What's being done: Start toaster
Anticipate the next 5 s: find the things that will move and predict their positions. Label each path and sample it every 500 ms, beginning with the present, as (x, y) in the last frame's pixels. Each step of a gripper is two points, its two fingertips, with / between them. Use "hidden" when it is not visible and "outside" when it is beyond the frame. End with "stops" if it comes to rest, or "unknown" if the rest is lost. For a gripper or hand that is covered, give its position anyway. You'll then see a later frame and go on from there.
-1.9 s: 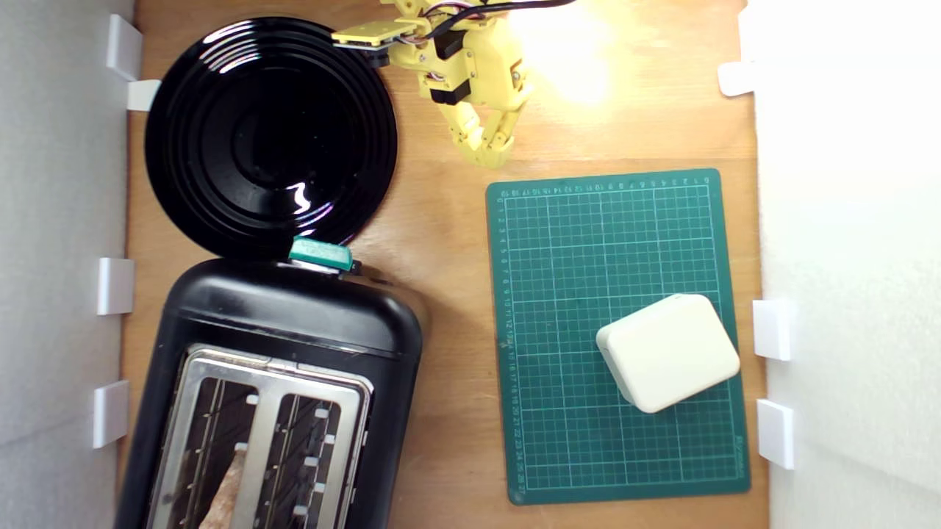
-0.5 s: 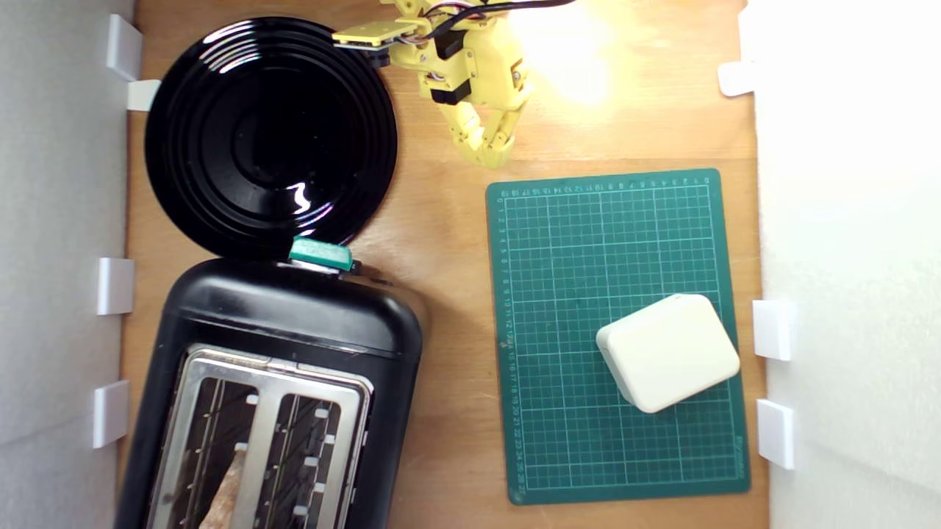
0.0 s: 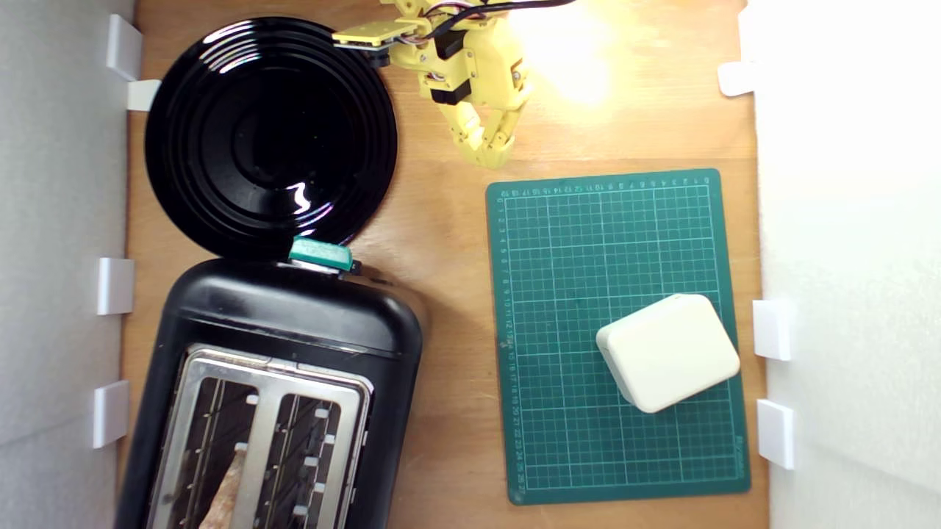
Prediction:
yellow robot gripper: (484, 163)/(494, 165) (484, 163)/(494, 165) (484, 163)/(494, 165) (475, 166)/(486, 167) (441, 163)/(454, 165) (378, 184)/(393, 187) (333, 207)/(348, 214) (312, 227)/(328, 233) (302, 245)/(318, 250) (303, 252)/(318, 258) (310, 254)/(324, 259)

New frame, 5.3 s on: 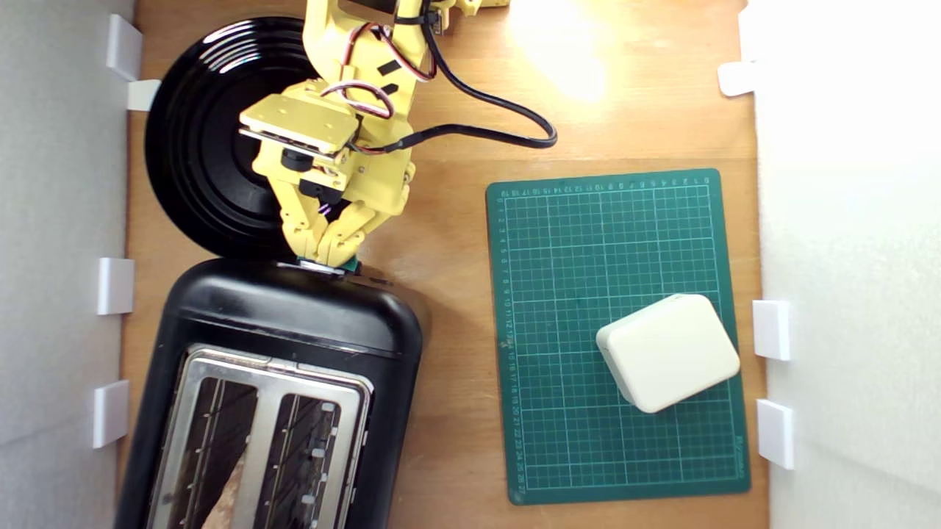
yellow robot gripper: (313, 260)/(328, 264) (320, 263)/(333, 267) (325, 264)/(338, 268) (327, 264)/(340, 269) (328, 264)/(341, 269) (328, 264)/(341, 269) (328, 264)/(341, 269) (328, 264)/(341, 269) (330, 262)/(344, 267) (332, 259)/(347, 265) (370, 236)/(385, 240)

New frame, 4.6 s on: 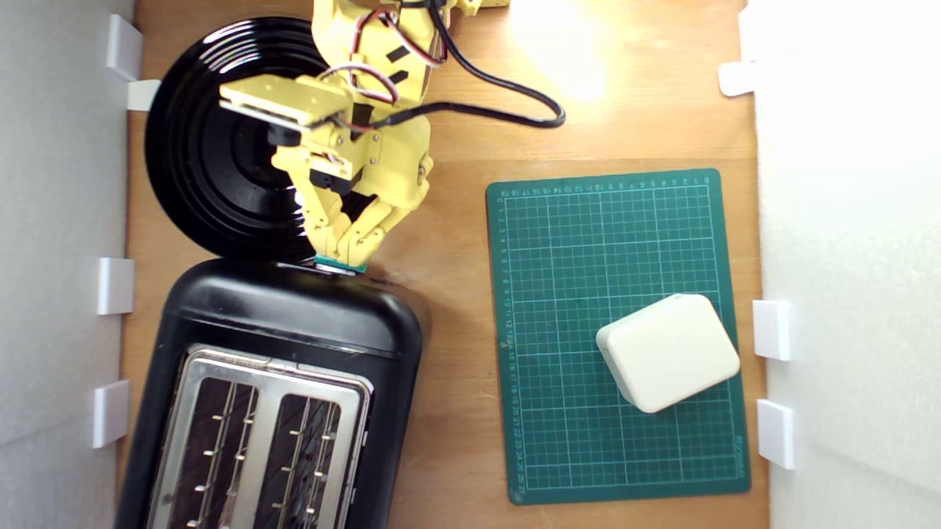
yellow robot gripper: (332, 259)/(347, 264) (379, 230)/(394, 235) (427, 202)/(441, 205) (445, 188)/(458, 190) (443, 183)/(454, 185) (441, 179)/(451, 180) (450, 174)/(458, 176) (460, 169)/(469, 171) (467, 166)/(477, 168) stops

